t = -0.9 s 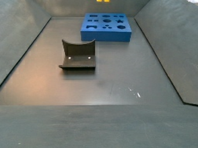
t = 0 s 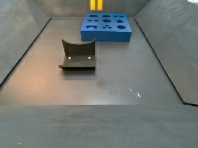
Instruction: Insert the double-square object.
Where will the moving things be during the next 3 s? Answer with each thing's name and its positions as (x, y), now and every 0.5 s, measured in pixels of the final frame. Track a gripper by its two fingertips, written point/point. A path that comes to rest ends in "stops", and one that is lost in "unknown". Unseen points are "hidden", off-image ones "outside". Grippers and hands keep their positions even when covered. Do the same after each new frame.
yellow double-square peg: (97, 4) (91, 6) (94, 7) (93, 8) (93, 9) (92, 11) (91, 13)
robot gripper: outside outside outside outside outside (85, 2)/(98, 2) (84, 7)/(97, 7)

